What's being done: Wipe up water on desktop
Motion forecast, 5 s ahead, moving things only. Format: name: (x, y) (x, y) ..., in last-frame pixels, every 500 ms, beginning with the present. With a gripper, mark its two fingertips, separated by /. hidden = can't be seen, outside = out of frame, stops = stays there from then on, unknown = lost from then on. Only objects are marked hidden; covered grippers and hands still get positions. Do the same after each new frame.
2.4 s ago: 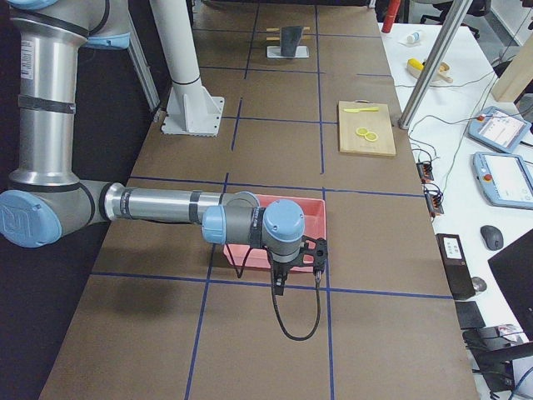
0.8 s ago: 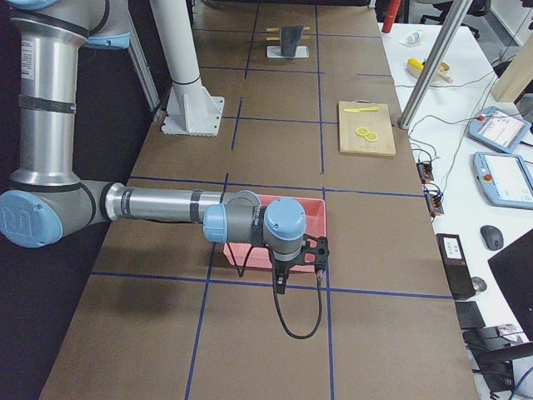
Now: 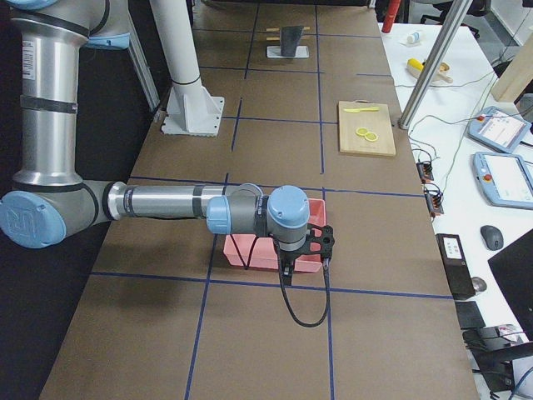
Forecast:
dark gray cloth: (291, 41) (291, 41) (291, 41) (291, 41) (291, 41) (291, 41) (291, 41) (291, 40) (292, 36) (295, 30) (301, 21)
robot's left gripper: outside outside (301, 4)/(302, 9) (298, 15)/(299, 20) (295, 22)/(296, 27) (294, 24)/(295, 29) (295, 27)/(295, 30) (295, 28)/(295, 29) (294, 27)/(294, 27) (299, 16)/(299, 16) (303, 6)/(303, 6)
robot's right gripper: (291, 248)/(287, 278) (297, 242)/(295, 272) (298, 243)/(297, 273) (298, 243)/(297, 273) (298, 243)/(296, 273) (298, 244)/(296, 274) (298, 244)/(296, 274) (298, 244)/(296, 274) (298, 244)/(296, 274) (298, 244)/(296, 274) (301, 239)/(300, 269)

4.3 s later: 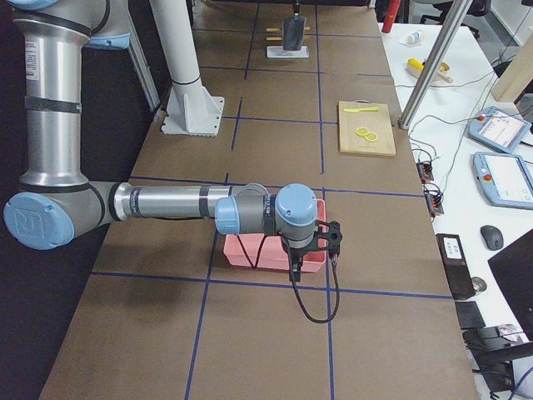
dark gray cloth: (293, 33) (299, 24) (305, 15) (308, 19) (309, 27) (313, 35) (316, 44) (316, 58) (314, 68) (309, 75) (303, 82)
robot's left gripper: (297, 21)/(297, 21) (301, 9)/(301, 9) outside outside (315, 12)/(315, 12) (317, 21)/(318, 21) (321, 28)/(322, 28) (321, 43)/(322, 43) (321, 56)/(322, 56) (317, 63)/(317, 63) (309, 70)/(310, 70)
robot's right gripper: (298, 244)/(296, 274) (299, 242)/(298, 272) (303, 235)/(303, 265) (318, 218)/(320, 248) (341, 170)/(350, 196) (340, 120)/(351, 139) (316, 93)/(328, 107) (303, 85)/(315, 97) (295, 80)/(306, 91) (289, 78)/(301, 89) (289, 78)/(300, 88)

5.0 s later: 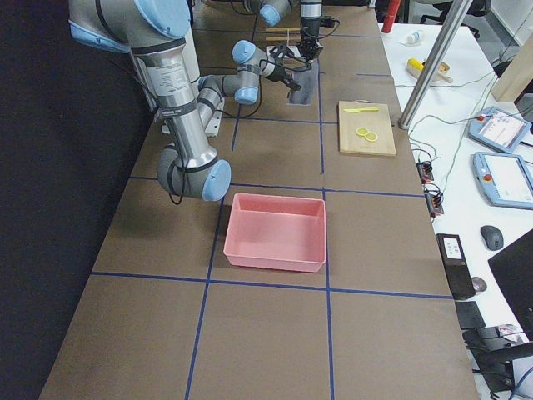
dark gray cloth: (303, 82) (304, 84) (304, 85) (303, 84) (301, 86) (297, 90) (294, 94) (294, 111) (290, 126) (270, 131) (268, 147)
robot's left gripper: (309, 70)/(310, 70) (309, 71)/(310, 72) (309, 72)/(310, 72) (309, 72)/(310, 72) (308, 70)/(311, 71) (306, 63)/(319, 66) (310, 48)/(324, 49) (316, 19)/(328, 20) outside/(325, 1) outside outside
robot's right gripper: (289, 78)/(300, 88) (291, 80)/(299, 87) (292, 80)/(297, 85) (292, 82)/(293, 82) (292, 80)/(292, 81) (292, 80)/(292, 80) (292, 82)/(292, 82) (295, 98)/(295, 99) (288, 115)/(288, 115) (268, 118)/(268, 118) (265, 134)/(265, 134)

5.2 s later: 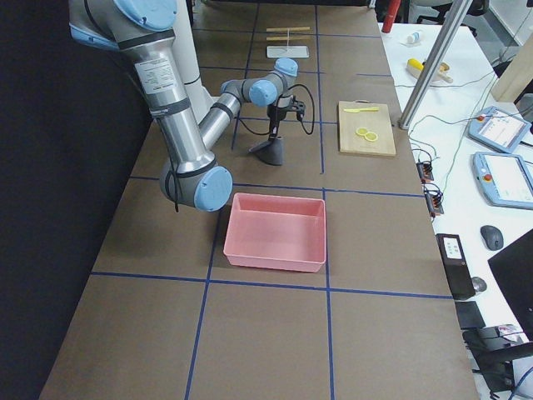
dark gray cloth: (269, 152) (285, 162) (301, 171) (303, 172) (290, 165) (277, 160) (264, 154) (260, 154) (278, 163) (296, 165) (313, 163)
robot's right gripper: (270, 140)/(270, 140) (292, 160)/(292, 160) (311, 169)/(310, 170) (314, 168)/(314, 168) (295, 157)/(295, 157) (266, 138)/(266, 138) (247, 131)/(247, 131) (267, 146)/(267, 147) (289, 157)/(289, 157) (306, 160)/(306, 160) (323, 151)/(323, 152)

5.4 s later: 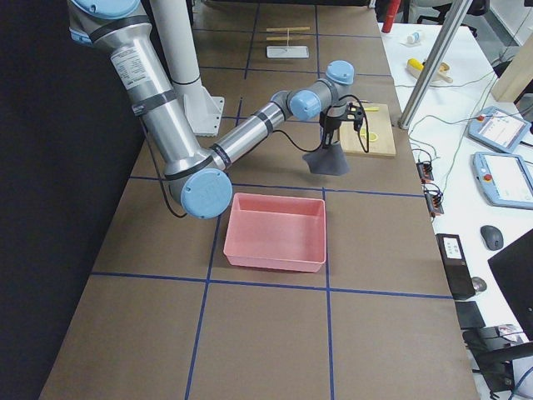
dark gray cloth: (327, 161) (312, 169) (298, 188) (285, 226) (281, 240) stops
robot's left gripper: outside outside outside/(305, 1) outside/(304, 1) outside/(305, 1) outside/(304, 1) outside/(302, 1) outside/(300, 1) outside/(295, 1) stops
robot's right gripper: (325, 148)/(325, 148) (308, 145)/(308, 145) (286, 189)/(286, 189) (281, 205)/(281, 206) (283, 195)/(285, 214) (298, 212)/(300, 238) (296, 247)/(298, 277) stops

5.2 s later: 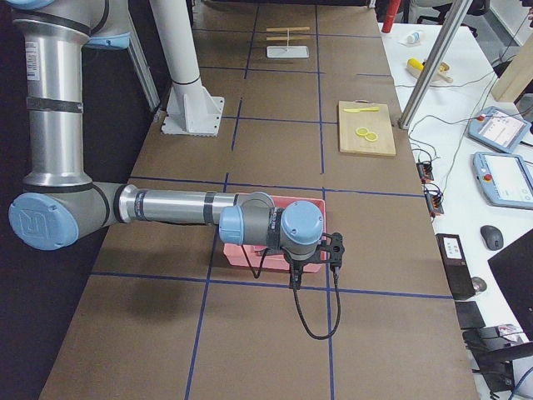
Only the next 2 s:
robot's right gripper: (298, 249)/(295, 280) (297, 261)/(295, 292) stops

